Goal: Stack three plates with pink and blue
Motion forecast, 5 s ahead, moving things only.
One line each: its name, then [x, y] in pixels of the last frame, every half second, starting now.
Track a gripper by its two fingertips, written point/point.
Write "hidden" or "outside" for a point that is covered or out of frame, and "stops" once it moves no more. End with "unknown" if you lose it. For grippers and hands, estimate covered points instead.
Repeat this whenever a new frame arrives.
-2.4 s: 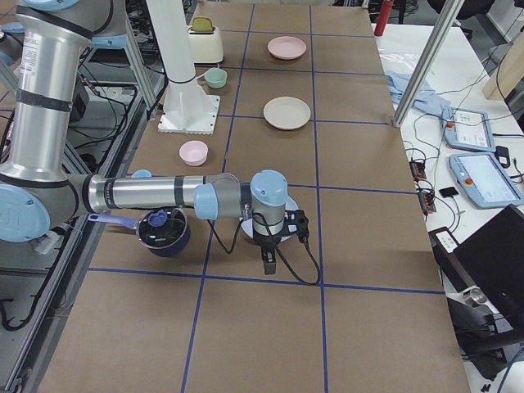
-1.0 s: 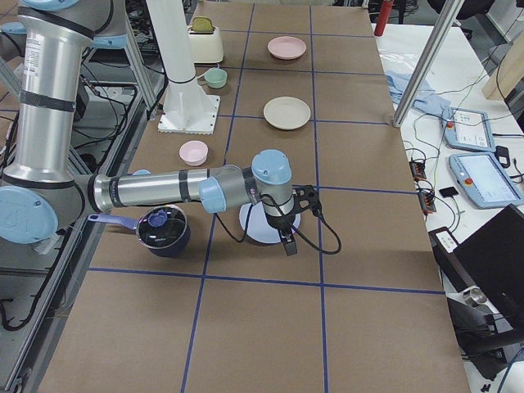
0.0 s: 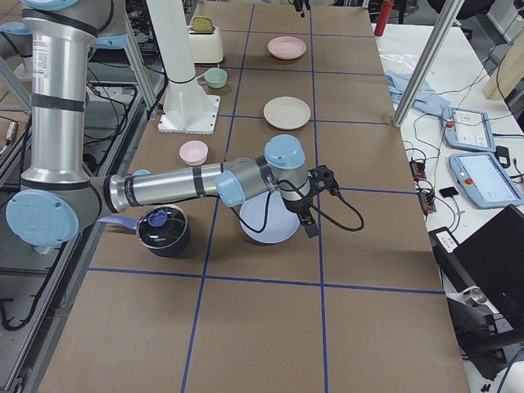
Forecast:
pink plate: [287, 47] [287, 47] [287, 47] [285, 47] [283, 47] [281, 48] [279, 49] [288, 57] [296, 69] [292, 93] [289, 107]
robot's left gripper: [304, 17]/[298, 24] [290, 30]/[286, 36] [285, 38]/[281, 44] [284, 42]/[281, 46] [284, 44]/[283, 45] [284, 45]/[283, 45] [282, 45]/[282, 46] [292, 43]/[292, 43] [296, 64]/[296, 64] [290, 92]/[290, 92] [287, 98]/[287, 98]

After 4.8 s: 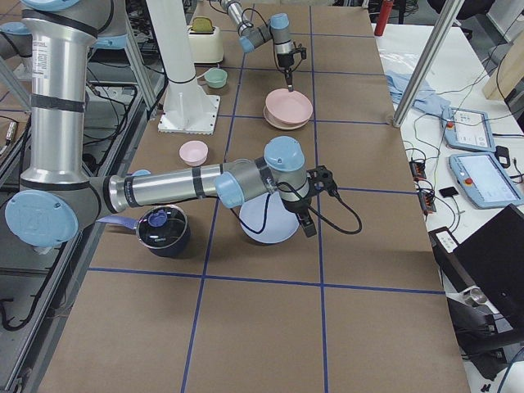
light blue plate: [270, 217] [270, 217] [270, 217] [270, 217] [270, 217] [270, 217] [270, 217] [273, 207] [285, 174] [296, 141] [303, 114]
robot's left gripper: [288, 96]/[288, 96] [286, 98]/[286, 99] [287, 96]/[286, 99] [290, 73]/[287, 79] [302, 35]/[295, 42] [306, 14]/[298, 23] stops
robot's right gripper: [297, 210]/[309, 233] [297, 210]/[309, 233] [297, 210]/[309, 233] [295, 200]/[303, 224] [277, 200]/[280, 223] [273, 223]/[274, 239] [269, 236]/[269, 248] [269, 240]/[269, 248] [275, 230]/[275, 231] [296, 172]/[296, 173] [298, 129]/[298, 130]

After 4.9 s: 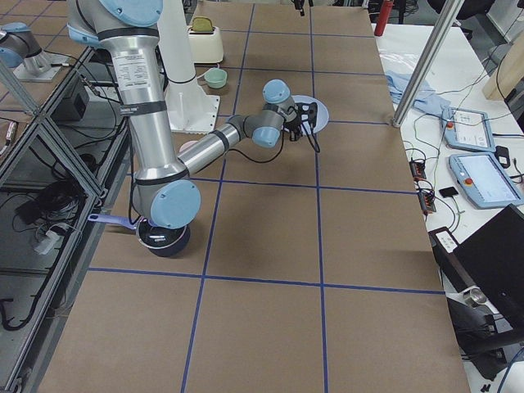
light blue plate: [305, 115] [298, 113] [292, 112] [287, 111] stops
robot's left gripper: [306, 13]/[298, 22] [306, 14]/[298, 22] [306, 14]/[298, 22] [306, 14]/[298, 23] [305, 14]/[298, 23] [304, 8]/[298, 17] outside/[300, 8] outside outside outside outside
robot's right gripper: [300, 135]/[300, 136] [286, 120]/[286, 121] [285, 120]/[285, 121] [286, 118]/[285, 127] [295, 111]/[295, 126] [318, 134]/[326, 151] [307, 187]/[320, 210] [272, 232]/[279, 259] [261, 243]/[267, 270] [258, 246]/[264, 273] [258, 246]/[264, 274]

